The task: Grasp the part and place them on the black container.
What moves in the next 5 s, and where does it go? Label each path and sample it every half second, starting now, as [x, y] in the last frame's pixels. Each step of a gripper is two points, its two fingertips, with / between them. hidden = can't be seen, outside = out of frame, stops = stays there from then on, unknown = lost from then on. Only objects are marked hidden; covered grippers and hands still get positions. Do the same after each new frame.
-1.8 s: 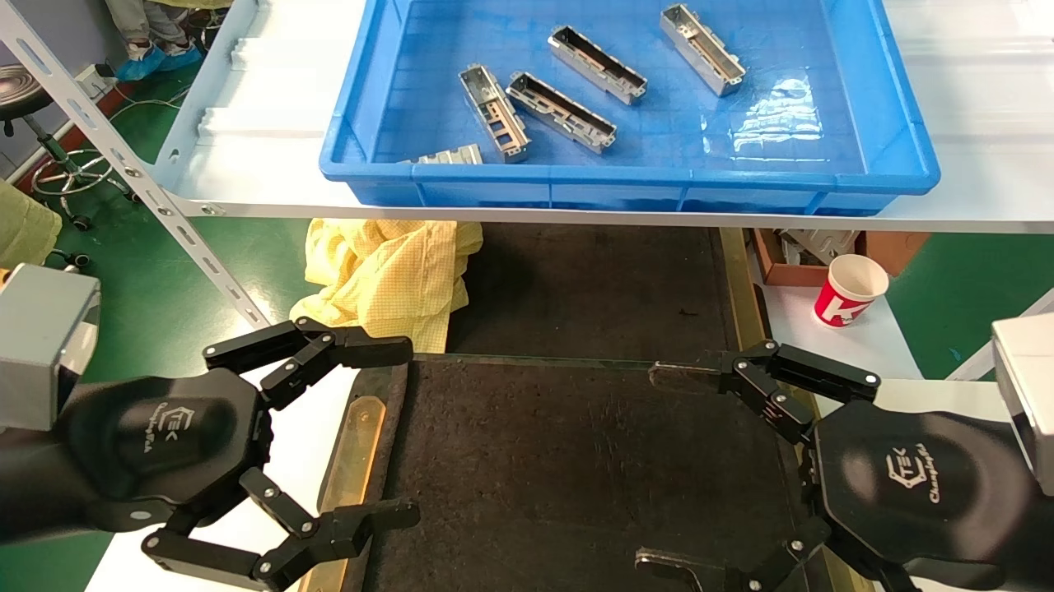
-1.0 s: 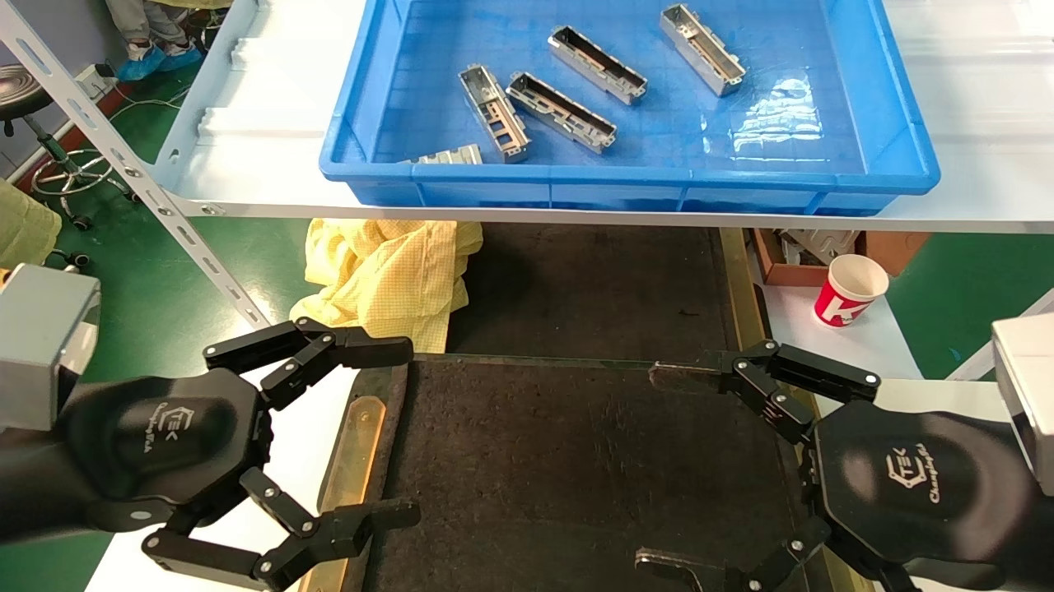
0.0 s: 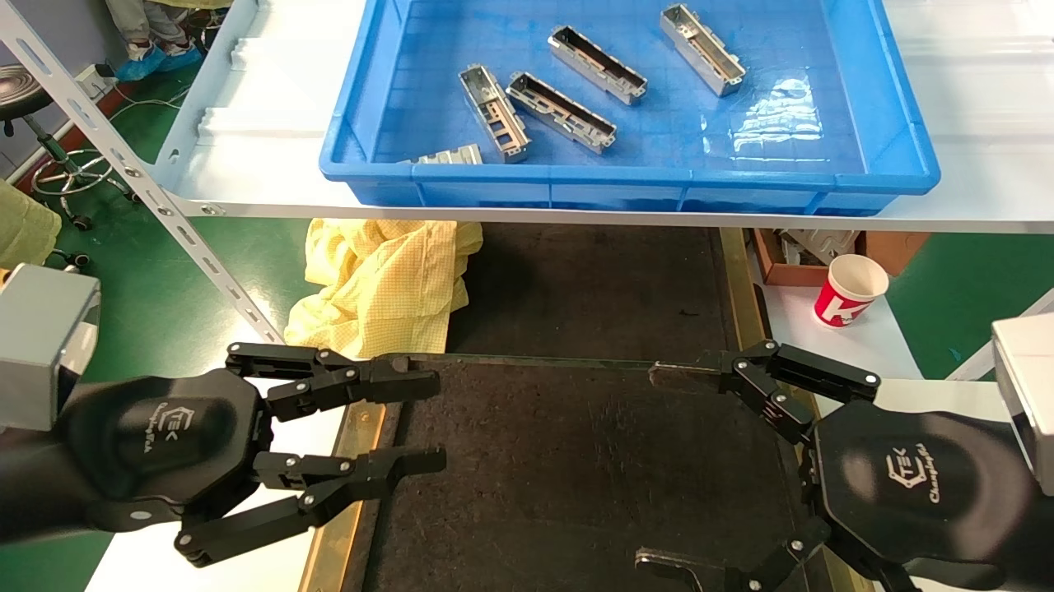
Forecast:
left gripper: [438, 383]/[445, 459] [440, 395]/[444, 445] [442, 408]/[443, 431] [443, 413]/[443, 426] [439, 400]/[441, 441] [431, 380]/[438, 465] [423, 360]/[432, 491] [416, 354]/[424, 503] [411, 349]/[419, 511] stops
right gripper: [651, 375]/[637, 561] [651, 375]/[637, 561] [651, 375]/[637, 561] [650, 376]/[635, 563] [654, 285]/[629, 440] [662, 132]/[621, 234] [666, 2]/[609, 63] [654, 16]/[593, 83] [644, 30]/[583, 93] [630, 42]/[579, 90] [613, 57]/[585, 84]

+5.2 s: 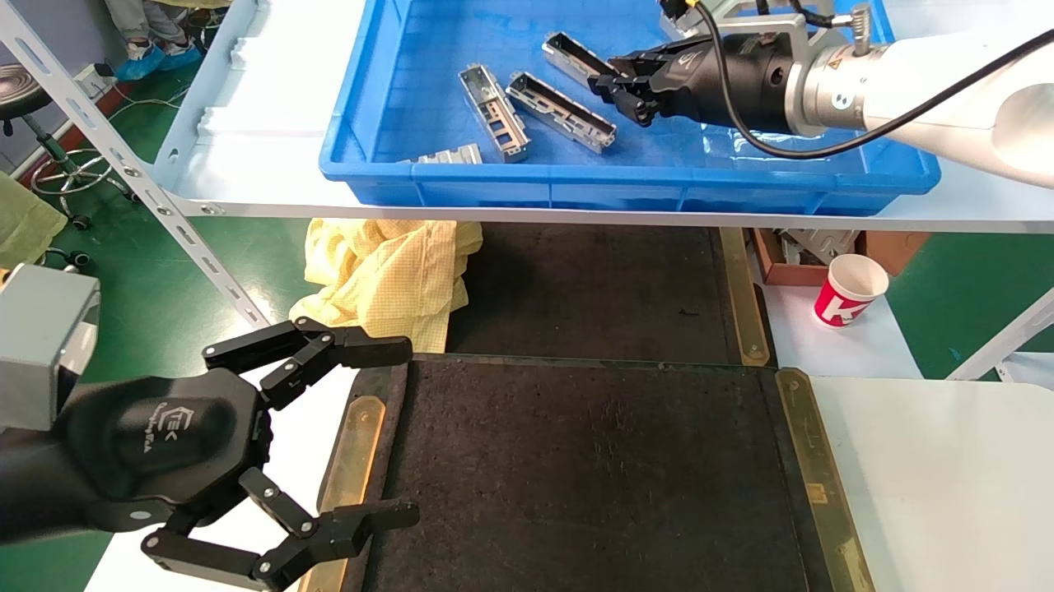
slotted silver metal housing: [590, 69] [608, 2] [580, 90] [551, 193] [514, 350] [472, 431] [458, 431] [458, 420] [456, 416] [459, 408] [452, 416]
right gripper: [606, 64]/[590, 82] [622, 0]/[604, 10] [610, 80]/[598, 104] [589, 175]/[583, 210] [538, 328]/[536, 365] [488, 410]/[486, 445] [473, 414]/[468, 446] [476, 407]/[469, 437] [475, 403]/[469, 433] [477, 395]/[469, 426] [470, 403]/[463, 434]

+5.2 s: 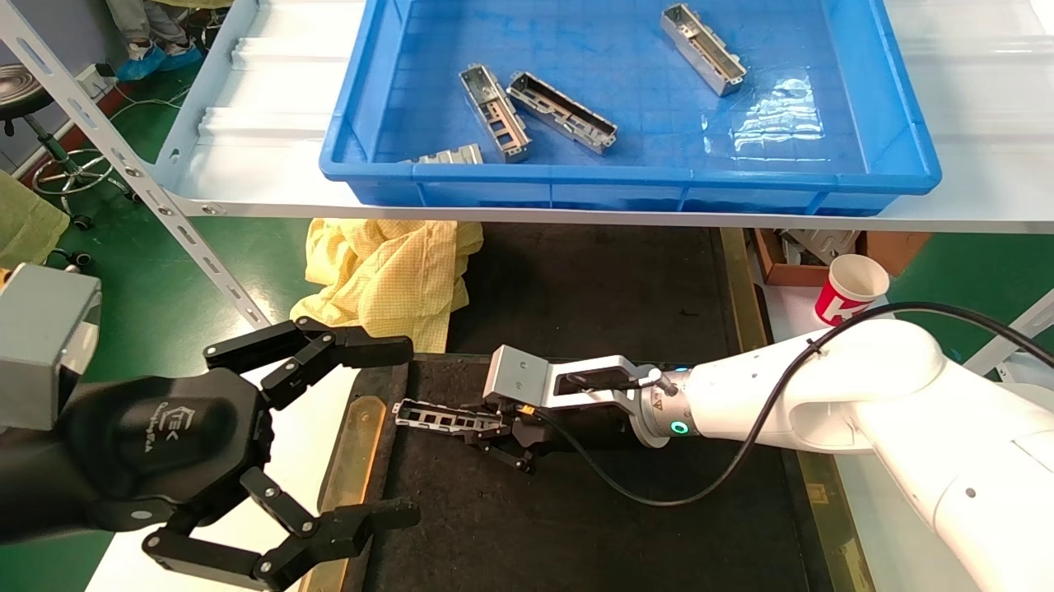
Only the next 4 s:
right gripper: [468, 406]/[461, 437] [465, 398]/[457, 439] [460, 362]/[448, 430] [461, 351]/[441, 435] [476, 341]/[455, 437] [515, 331]/[483, 435] [576, 332]/[544, 460] [644, 373]/[628, 558] [654, 379]/[642, 570]

